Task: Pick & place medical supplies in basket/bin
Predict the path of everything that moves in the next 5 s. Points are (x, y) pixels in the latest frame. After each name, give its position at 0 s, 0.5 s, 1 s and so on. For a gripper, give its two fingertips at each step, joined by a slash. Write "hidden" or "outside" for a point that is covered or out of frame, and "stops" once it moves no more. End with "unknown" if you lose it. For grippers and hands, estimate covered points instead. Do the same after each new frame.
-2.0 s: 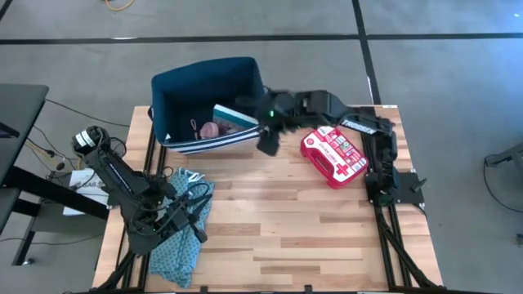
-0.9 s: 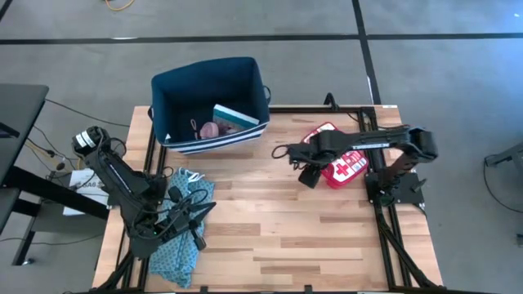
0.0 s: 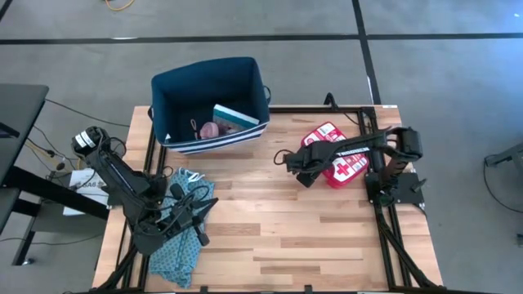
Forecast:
red first aid kit: (334, 155) (312, 158) (290, 160) (260, 145) (227, 97) (222, 98) (221, 109) stops
robot's left gripper: (218, 198)/(218, 198) (218, 198)/(218, 198) (217, 201)/(217, 201) (223, 230)/(223, 230) (224, 235)/(224, 235) (229, 216)/(229, 216) (230, 214)/(230, 214) (216, 204)/(216, 204) (207, 223)/(207, 223) (231, 173)/(231, 173) (198, 171)/(198, 171)
robot's right gripper: (315, 168)/(320, 162) (317, 170)/(318, 168) (300, 200)/(301, 198) (265, 177)/(266, 173) (217, 112)/(218, 109) (221, 113)/(222, 109) (225, 111)/(227, 100) (254, 127)/(256, 115) (321, 171)/(319, 162) (328, 195)/(326, 188) (331, 176)/(330, 169)

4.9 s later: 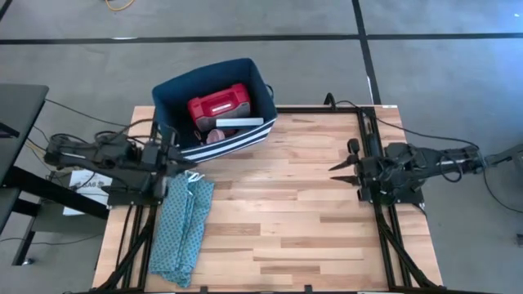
robot's left gripper: (202, 162)/(202, 162) (196, 186)/(196, 186) (174, 189)/(174, 189) (188, 192)/(188, 192) (197, 186)/(197, 186) (201, 188)/(201, 188) (202, 193)/(202, 193) stops

